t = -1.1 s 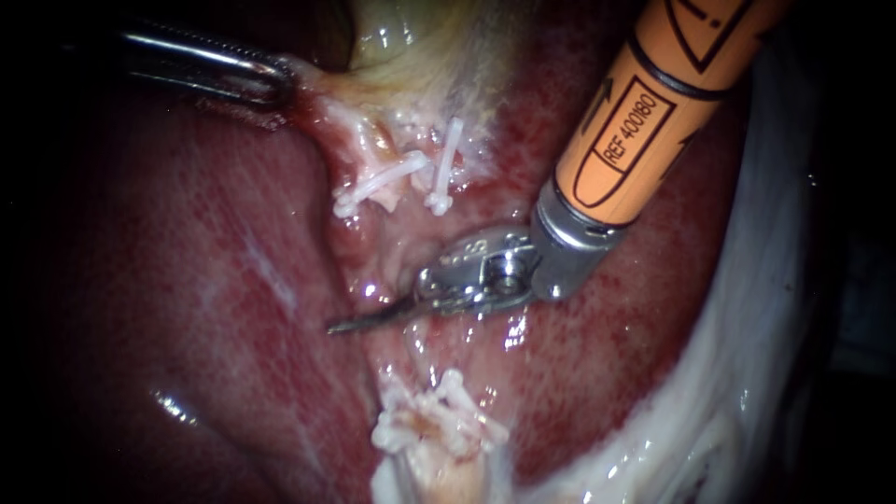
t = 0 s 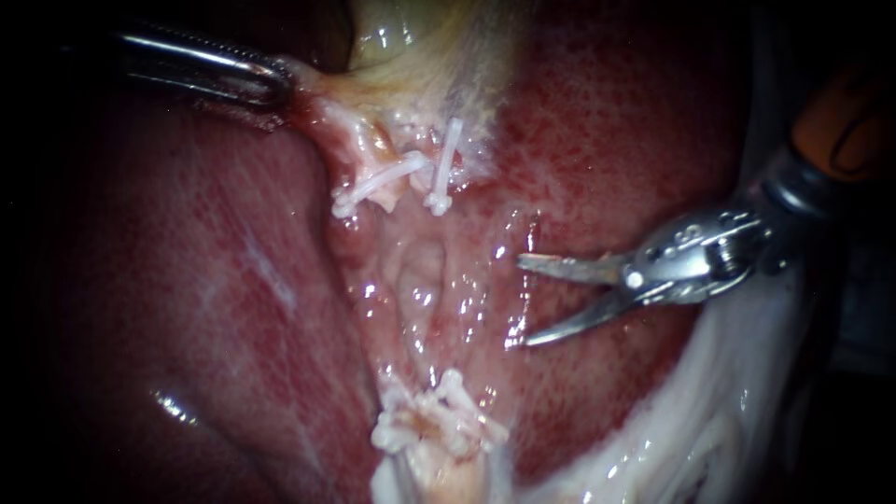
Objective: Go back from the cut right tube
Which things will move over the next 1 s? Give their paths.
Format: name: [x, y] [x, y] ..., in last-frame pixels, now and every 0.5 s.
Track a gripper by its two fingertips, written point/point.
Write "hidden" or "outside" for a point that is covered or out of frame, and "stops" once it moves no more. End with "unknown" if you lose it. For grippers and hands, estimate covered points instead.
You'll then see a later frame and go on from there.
yellowish gallbladder with clipped stumps: [413, 81] [418, 86] [431, 98]
left gripper: [302, 78]/[287, 115] [314, 100]/[297, 135] [343, 154]/[323, 186]
right gripper: [518, 260]/[526, 342] [569, 239]/[574, 320] [570, 237]/[575, 318]

